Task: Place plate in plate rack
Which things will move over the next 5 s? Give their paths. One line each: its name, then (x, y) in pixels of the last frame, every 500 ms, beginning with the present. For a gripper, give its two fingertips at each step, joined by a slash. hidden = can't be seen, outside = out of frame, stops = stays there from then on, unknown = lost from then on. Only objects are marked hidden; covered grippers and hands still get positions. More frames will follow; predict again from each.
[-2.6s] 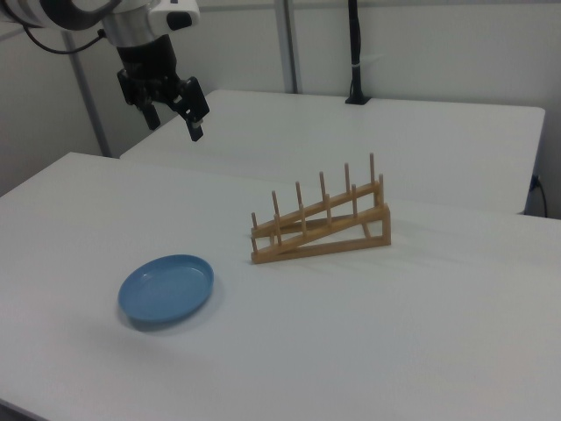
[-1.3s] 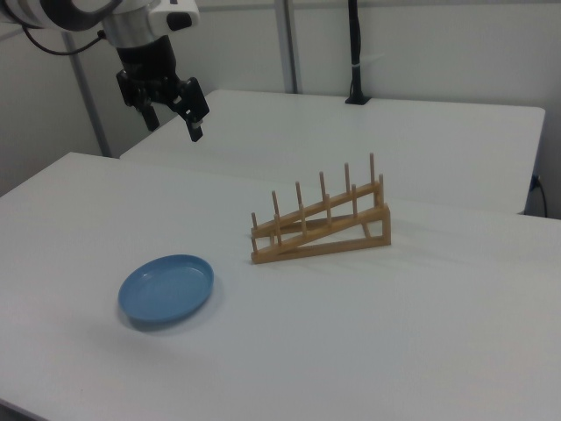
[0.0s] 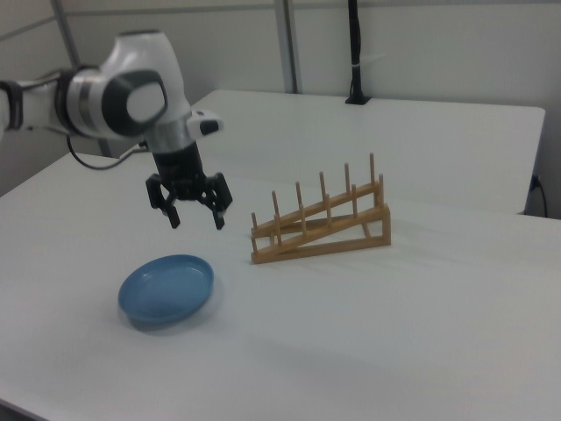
blue plate: (167, 289) (167, 289) (166, 289) (165, 289) (174, 270) (186, 238) (200, 179) (218, 162) (238, 161) (256, 162) (259, 177)
gripper: (220, 226)/(179, 226) (223, 259)/(187, 254) (223, 279)/(191, 271) (219, 292)/(199, 286) (213, 284)/(208, 283) (219, 227)/(217, 227) (227, 166)/(225, 166) (244, 123)/(241, 124) (259, 124)/(257, 125) (260, 132)/(258, 133) (262, 145)/(261, 147)

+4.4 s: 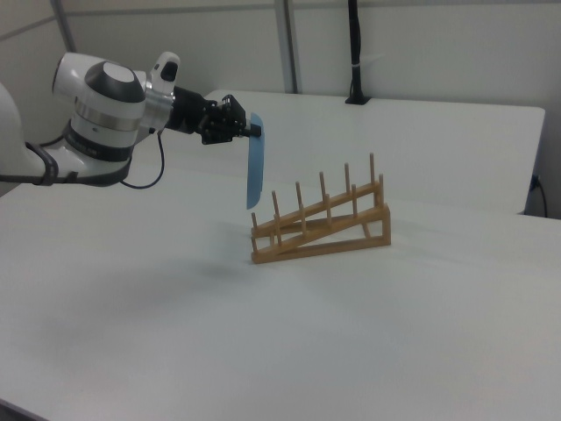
blue plate: (255, 160) (259, 175) (262, 188) (264, 195) (266, 202) stops
gripper: (259, 131)/(258, 133) (262, 143)/(261, 144) (264, 158)/(263, 159) (266, 162)/(265, 164) (270, 153)/(260, 169) (269, 132)/(255, 148) (238, 121)/(218, 124) (211, 126)/(193, 112) (155, 152)/(146, 132) (150, 155)/(127, 140) (185, 151)/(144, 146)

